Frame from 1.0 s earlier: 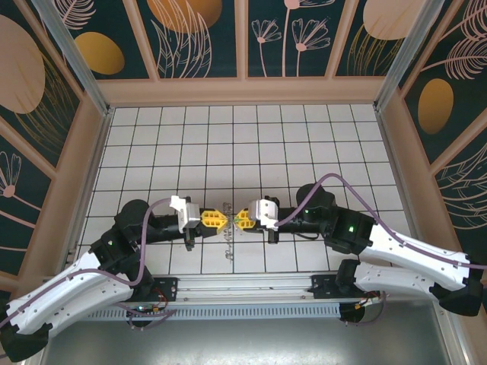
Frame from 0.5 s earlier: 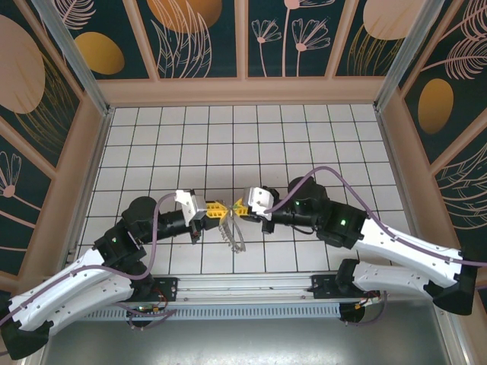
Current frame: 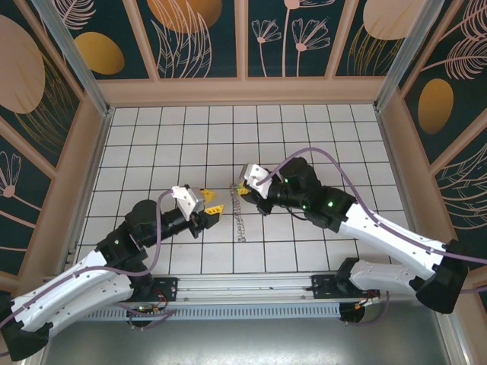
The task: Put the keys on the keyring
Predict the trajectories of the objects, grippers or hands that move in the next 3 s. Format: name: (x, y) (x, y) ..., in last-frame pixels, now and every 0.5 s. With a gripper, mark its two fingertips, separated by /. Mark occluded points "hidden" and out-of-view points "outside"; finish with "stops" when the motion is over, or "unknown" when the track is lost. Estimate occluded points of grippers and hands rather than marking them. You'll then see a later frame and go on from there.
metal keyring plate: (237, 212) (224, 181) (223, 165) (242, 181) (247, 185) stops
robot's left gripper: (217, 195)/(223, 205) (203, 192)/(212, 199) (200, 191)/(210, 198) (203, 192)/(214, 199) (188, 183)/(215, 192) (135, 179)/(163, 171) (115, 180)/(141, 168)
robot's right gripper: (239, 189)/(239, 189) (231, 154)/(231, 154) (237, 167)/(237, 167) (252, 198)/(253, 197) (260, 184)/(281, 171) (321, 166)/(348, 168) (326, 171)/(352, 173)

